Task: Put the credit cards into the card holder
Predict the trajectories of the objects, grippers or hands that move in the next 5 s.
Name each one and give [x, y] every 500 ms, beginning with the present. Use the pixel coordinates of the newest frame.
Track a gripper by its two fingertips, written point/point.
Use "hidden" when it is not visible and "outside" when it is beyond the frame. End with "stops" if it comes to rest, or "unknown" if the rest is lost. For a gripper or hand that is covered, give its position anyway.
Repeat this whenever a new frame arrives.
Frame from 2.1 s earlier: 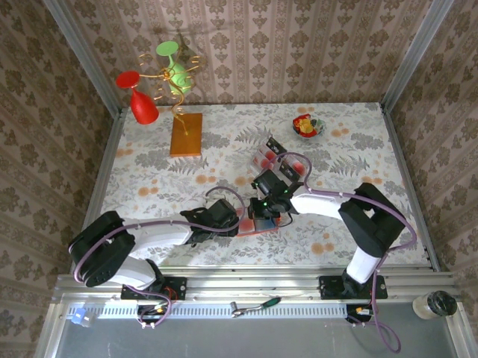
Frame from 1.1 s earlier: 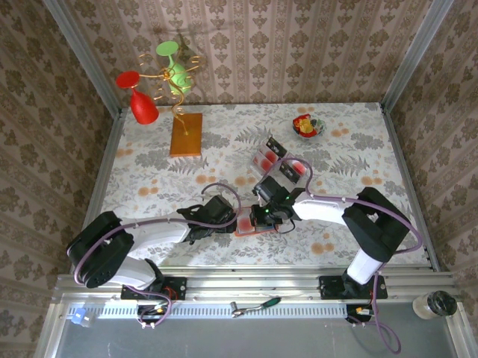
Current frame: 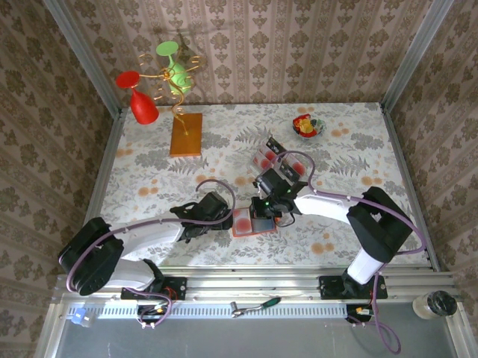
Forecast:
robot's left gripper: [200, 216]/[226, 216] [198, 219]/[224, 219] [198, 219]/[223, 219] [198, 219]/[223, 219] [198, 219]/[224, 219] [200, 217]/[226, 217] [205, 214]/[230, 213] [216, 208]/[241, 207] [225, 208]/[249, 208] stops
robot's right gripper: [252, 214]/[252, 214] [250, 213]/[250, 213] [249, 215]/[250, 215] [247, 211]/[248, 211] [258, 205]/[268, 204] [271, 214]/[282, 213] [282, 218]/[282, 218] [284, 219]/[285, 219] [282, 218]/[282, 218] [279, 212]/[282, 212] [274, 220]/[274, 220]

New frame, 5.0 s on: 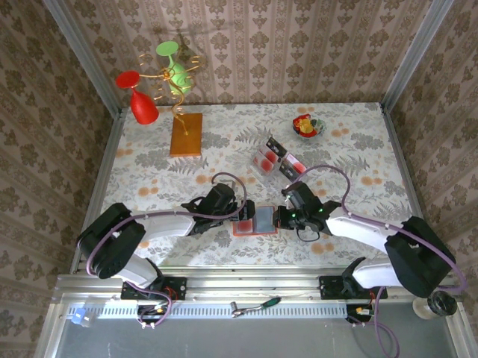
orange card holder: [255, 221] [255, 221] [256, 221] [256, 221] [259, 221] [265, 222] [269, 223] [271, 223] [271, 223] [270, 221] [272, 218]
robot's left gripper: [228, 207]/[251, 206] [228, 207]/[251, 206] [232, 209]/[255, 208] [234, 210]/[257, 209] [246, 206]/[267, 204] [255, 204]/[276, 201] [267, 202]/[288, 200] [268, 203]/[289, 202] [269, 204]/[290, 202] stops
robot's right gripper: [273, 220]/[274, 221] [271, 225]/[272, 225] [270, 224]/[271, 224] [270, 224]/[271, 224] [272, 223]/[272, 223] [290, 207]/[291, 208] [290, 220]/[293, 221] [285, 220]/[287, 221] [283, 219]/[291, 222] [287, 227]/[289, 227] [282, 215]/[282, 215]

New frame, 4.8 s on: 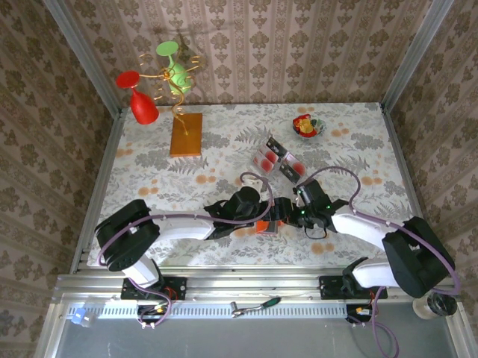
orange card holder: [268, 219] [277, 217] [278, 216] [274, 215] [270, 214] stops
robot's left gripper: [270, 205]/[290, 204] [273, 208]/[293, 206] [268, 214]/[289, 211] [268, 214]/[289, 212] [266, 212]/[287, 210] [268, 212]/[289, 209] [253, 195]/[274, 191] [219, 195]/[241, 189] [218, 198]/[243, 199] [233, 199]/[258, 205] [240, 201]/[263, 210]
robot's right gripper: [283, 218]/[283, 218] [283, 213]/[290, 215] [295, 211]/[301, 214] [291, 218]/[293, 220] [281, 215]/[284, 216] [288, 207]/[295, 211] [286, 204]/[290, 206] [259, 208]/[262, 208] [276, 221]/[277, 222] stops

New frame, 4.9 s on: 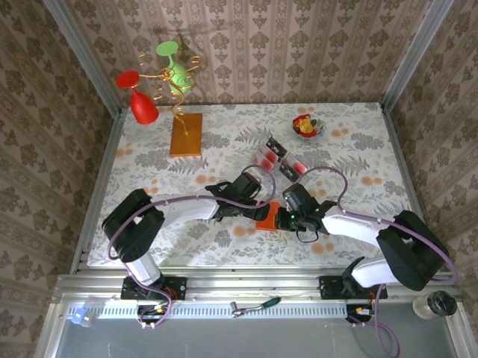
robot's right gripper: [276, 222]/[278, 222] [276, 222]/[277, 222] [279, 220]/[280, 220] [286, 211]/[292, 212] [278, 213]/[284, 214] [281, 215]/[283, 215] [281, 215]/[284, 215] [282, 214]/[282, 214] [278, 214]/[278, 214] [275, 214]/[275, 214] [273, 214]/[274, 214]

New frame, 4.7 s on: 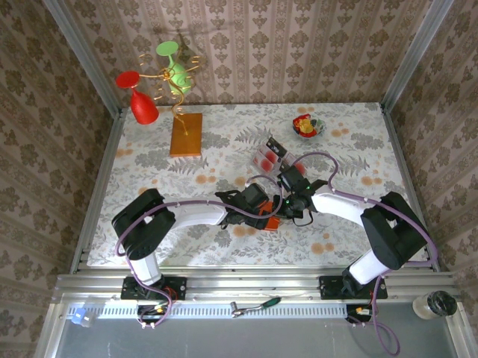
robot's right gripper: [274, 214]/[274, 214] [273, 215]/[274, 215] [275, 215]/[276, 215] [276, 215]/[276, 215] [276, 215]/[276, 216] [275, 214]/[275, 215] [278, 215]/[279, 215] [278, 215]/[279, 215] [279, 216]/[279, 216] [275, 214]/[280, 215] [277, 206]/[291, 211]

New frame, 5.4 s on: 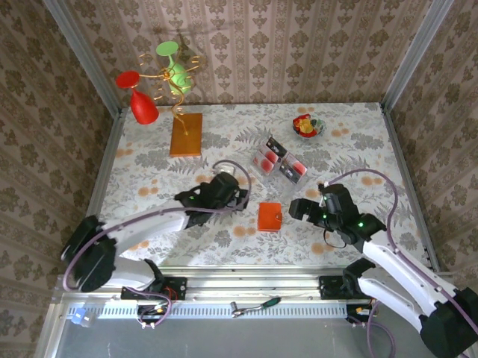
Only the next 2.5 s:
robot's left gripper: [216, 188]/[242, 193] [157, 185]/[188, 182] [126, 187]/[155, 181] [143, 178]/[170, 179] [144, 172]/[171, 173] [142, 168]/[168, 167]
robot's right gripper: [293, 207]/[315, 213] [321, 189]/[348, 196] [333, 175]/[361, 181] [333, 172]/[360, 177] [322, 168]/[347, 169] [318, 163]/[344, 163]

